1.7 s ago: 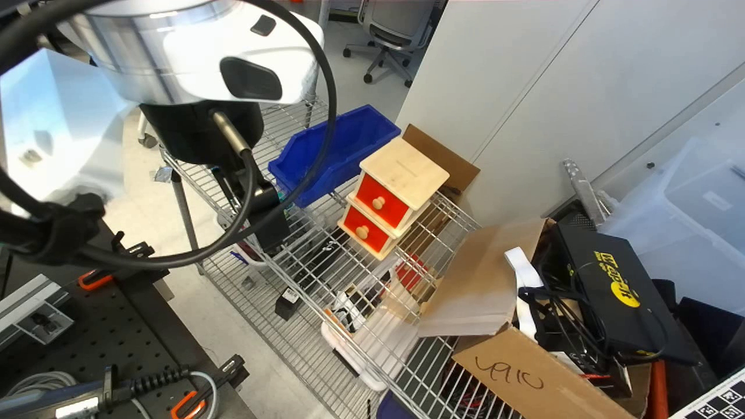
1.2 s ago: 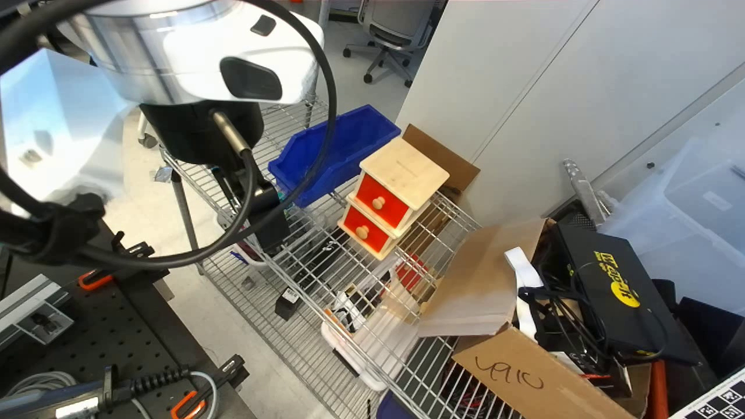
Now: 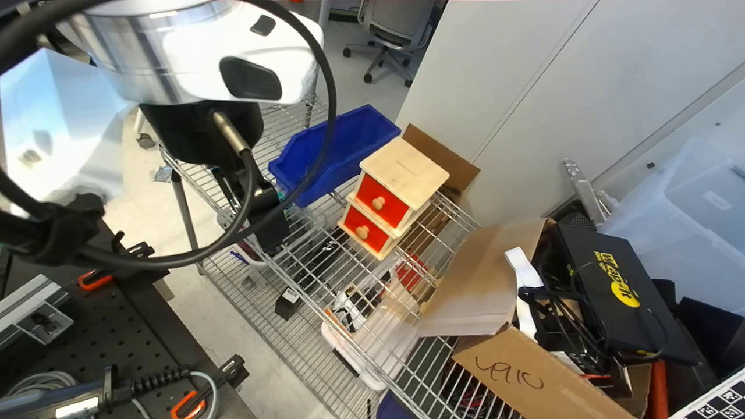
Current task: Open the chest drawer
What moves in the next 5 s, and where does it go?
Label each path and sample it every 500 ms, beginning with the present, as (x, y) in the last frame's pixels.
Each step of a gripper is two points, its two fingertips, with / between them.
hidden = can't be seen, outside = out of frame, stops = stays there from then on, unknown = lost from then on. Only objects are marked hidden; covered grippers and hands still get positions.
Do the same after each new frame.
gripper: (272, 244)/(238, 194) (272, 244)/(238, 194) (272, 244)/(238, 194) (272, 244)/(238, 194) (272, 244)/(238, 194) (270, 249)/(239, 198) (283, 259)/(256, 211) (319, 246)/(280, 210) stops

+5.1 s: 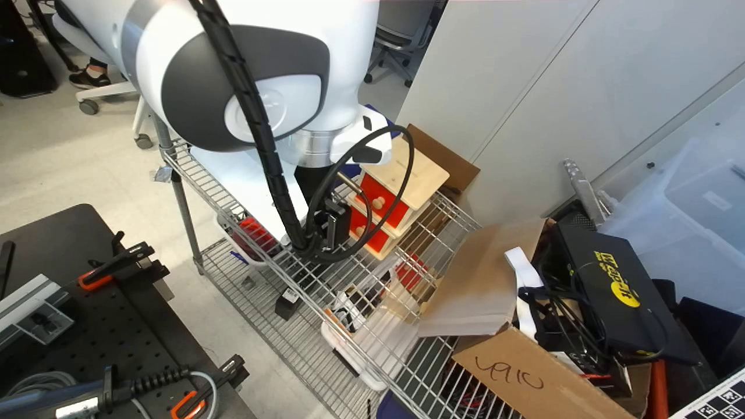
gripper: (321, 245)/(282, 210) (321, 245)/(282, 210) (320, 247)/(282, 212) (331, 239)/(295, 205) (342, 235)/(307, 205) (355, 232)/(321, 204) (367, 232)/(332, 206) (368, 229)/(333, 204) (377, 222)/(343, 198) (383, 222)/(349, 199) (387, 222)/(353, 199)

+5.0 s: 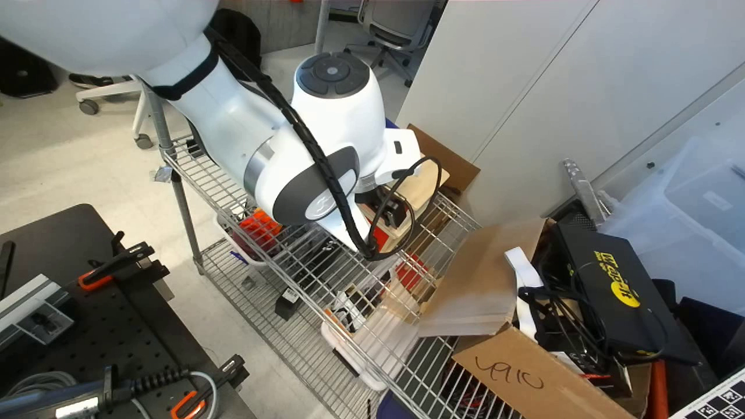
gripper: (387, 222)/(353, 199) (386, 220)/(353, 197) (376, 215)/(344, 192) (372, 215)/(340, 191) (372, 215)/(340, 191) (375, 218)/(344, 193) (388, 221)/(357, 195) (385, 220)/(356, 195) (383, 220)/(355, 194) (384, 214)/(356, 188) (391, 215)/(363, 189)

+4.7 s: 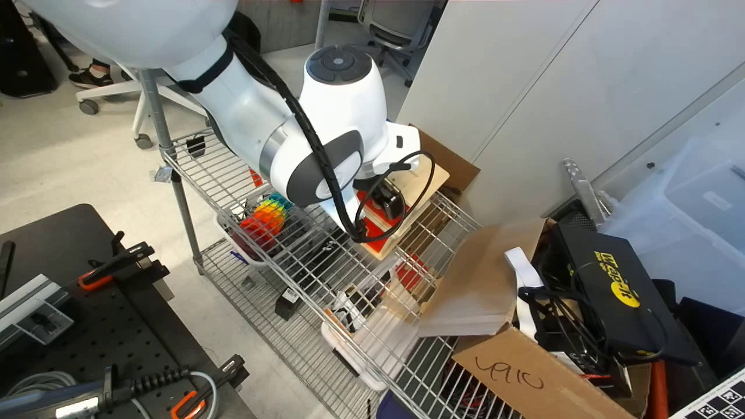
gripper: (388, 214)/(360, 188) (390, 217)/(362, 190) (386, 218)/(359, 192) (387, 216)/(360, 191) (387, 216)/(362, 192) (385, 214)/(364, 195) (378, 209)/(370, 202) stops

